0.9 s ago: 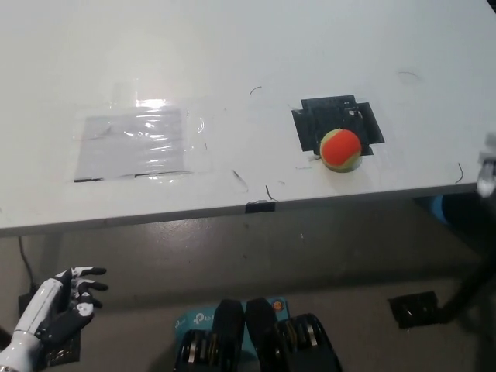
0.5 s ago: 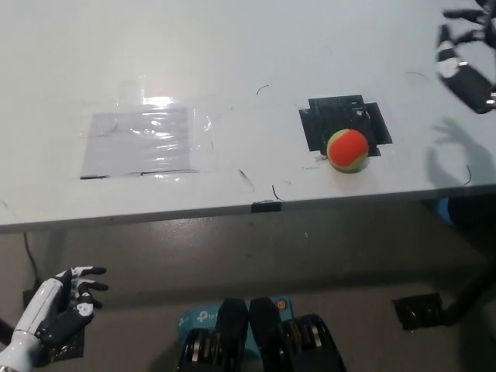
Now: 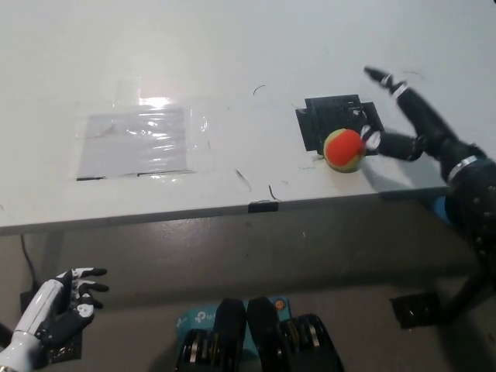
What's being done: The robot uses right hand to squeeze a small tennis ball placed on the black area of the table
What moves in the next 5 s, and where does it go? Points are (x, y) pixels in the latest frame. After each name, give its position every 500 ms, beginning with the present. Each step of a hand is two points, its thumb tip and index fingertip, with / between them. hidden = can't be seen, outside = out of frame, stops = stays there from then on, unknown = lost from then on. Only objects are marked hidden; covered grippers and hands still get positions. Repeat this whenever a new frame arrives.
orange and yellow tennis ball: (344, 150) (344, 150) (344, 150) (345, 148) (323, 157) (330, 161) (372, 130) (412, 73) (424, 67) (417, 78) (398, 106)
left robot hand: (86, 295)/(107, 271) (86, 295)/(106, 271) (87, 292)/(107, 267) (90, 280)/(110, 253) (91, 275)/(109, 246) (90, 277)/(109, 249) (87, 281)/(107, 253) (85, 280)/(104, 253) stops
right robot hand: (363, 128)/(365, 69) (338, 148)/(345, 91) (329, 152)/(338, 105) (327, 155)/(339, 116) (308, 168)/(306, 125) (315, 168)/(312, 139) (359, 137)/(369, 103) (402, 63)/(410, 40) (420, 55)/(426, 35) (413, 66)/(417, 46) (384, 103)/(385, 78)

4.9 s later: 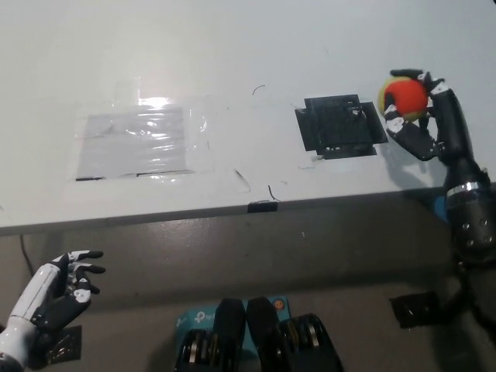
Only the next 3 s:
orange and yellow tennis ball: (403, 99) (379, 134) (367, 148) stops
right robot hand: (389, 94)/(391, 72) (362, 138)/(365, 101) (349, 157)/(350, 114) (345, 158)/(344, 115) (356, 134)/(354, 84) (412, 83)/(409, 29) (477, 225)/(493, 217)

